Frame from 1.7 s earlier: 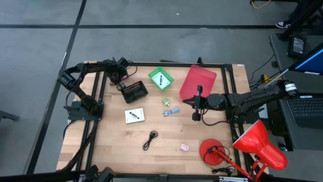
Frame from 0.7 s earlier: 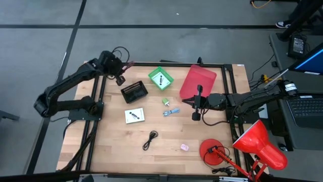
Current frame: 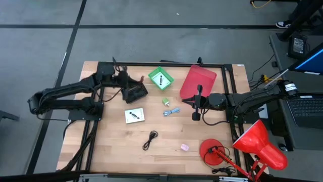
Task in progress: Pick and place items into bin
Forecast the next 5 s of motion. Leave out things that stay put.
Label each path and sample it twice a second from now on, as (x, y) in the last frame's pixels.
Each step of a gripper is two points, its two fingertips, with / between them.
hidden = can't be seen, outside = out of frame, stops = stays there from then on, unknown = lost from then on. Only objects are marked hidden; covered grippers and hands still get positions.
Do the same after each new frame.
dark red coiled cable: (140, 83) (146, 94) (153, 99) (160, 101) (164, 101) (168, 101) (173, 98) (177, 94) (189, 86) (199, 81) (202, 77)
robot's left gripper: (141, 84)/(141, 84) (147, 96)/(147, 96) (153, 100)/(153, 101) (162, 103)/(162, 103) (168, 103)/(168, 103) (168, 103)/(168, 103) (165, 102)/(164, 105) (156, 103)/(155, 105) (153, 100)/(153, 102) (153, 96)/(153, 98) (153, 93)/(153, 95)
robot's right gripper: (182, 101)/(182, 101) (182, 101)/(182, 100) (175, 102)/(176, 98) (168, 104)/(169, 96) (166, 105)/(167, 98) (167, 103)/(167, 102) (168, 102)/(168, 102) (175, 96)/(175, 96) (189, 86)/(189, 86) (198, 84)/(198, 84) (201, 79)/(201, 79)

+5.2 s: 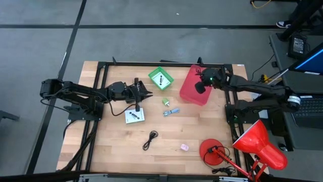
robot's left gripper: (153, 93)/(153, 95) (153, 93)/(153, 95) (153, 93)/(153, 95) (153, 93)/(153, 95) (153, 93)/(153, 95) (153, 93)/(153, 95) (152, 95)/(152, 97) (152, 101)/(152, 102) (150, 108)/(150, 108) (145, 109)/(145, 109) (130, 111)/(130, 111)
robot's right gripper: (201, 77)/(201, 77) (201, 75)/(201, 75) (202, 78)/(202, 78) (202, 78)/(202, 78) (203, 77)/(204, 75) (196, 77)/(197, 77) (186, 85)/(186, 85) (175, 97)/(175, 97) (174, 103)/(174, 103) (169, 104)/(169, 104) (161, 105)/(161, 104)

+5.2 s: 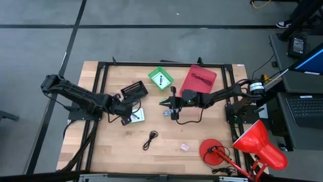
robot's right gripper: (160, 104)/(160, 104) (160, 106)/(160, 105) (160, 105)/(160, 105) (160, 105)/(160, 105) (160, 105)/(160, 105) (160, 106)/(160, 105) (160, 110)/(160, 106) (156, 117)/(156, 114) (150, 120)/(151, 117) (146, 121)/(148, 118) (146, 121)/(149, 116)

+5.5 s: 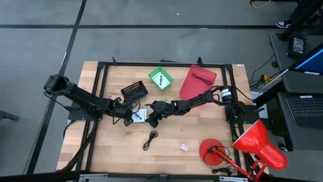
white adapter box: (138, 116) (139, 116) (139, 116) (138, 117) (138, 118) (141, 117) (146, 106) (148, 100) (150, 95) (151, 90) (158, 81)
robot's right gripper: (146, 120)/(149, 116) (146, 119)/(149, 115) (143, 121)/(146, 117) (144, 120)/(145, 119) (145, 121)/(145, 120) (149, 118)/(149, 118) (154, 107)/(154, 107) (159, 100)/(159, 99) (157, 100)/(157, 99) (159, 93)/(159, 93) (163, 88)/(163, 88)

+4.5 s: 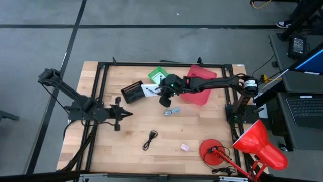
white adapter box: (151, 90) (158, 81) (164, 78) (162, 76) (161, 76) stops
robot's right gripper: (159, 93)/(159, 93) (163, 88)/(163, 88) (167, 84)/(167, 84) (166, 83)/(166, 83) (164, 82)/(164, 82) (163, 83)/(164, 82) (163, 83)/(164, 82) (163, 83)/(164, 83) (161, 84)/(165, 82) (159, 83)/(163, 80) (158, 86)/(159, 85)

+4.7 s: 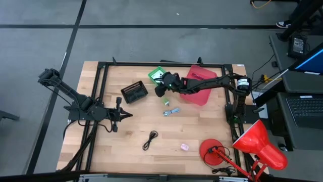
robot's left gripper: (133, 115)/(133, 115) (133, 115)/(133, 115) (133, 115)/(133, 115) (134, 115)/(134, 115) (138, 118)/(138, 118) (142, 119)/(142, 119) stops
robot's right gripper: (158, 83)/(161, 81) (160, 87)/(160, 87) (167, 99)/(167, 99) (174, 108)/(174, 108) (175, 118)/(175, 118) (184, 128)/(184, 128) (188, 140)/(188, 140) (191, 147)/(191, 146) (189, 150)/(191, 144) (188, 152)/(190, 144) (186, 152)/(187, 144)

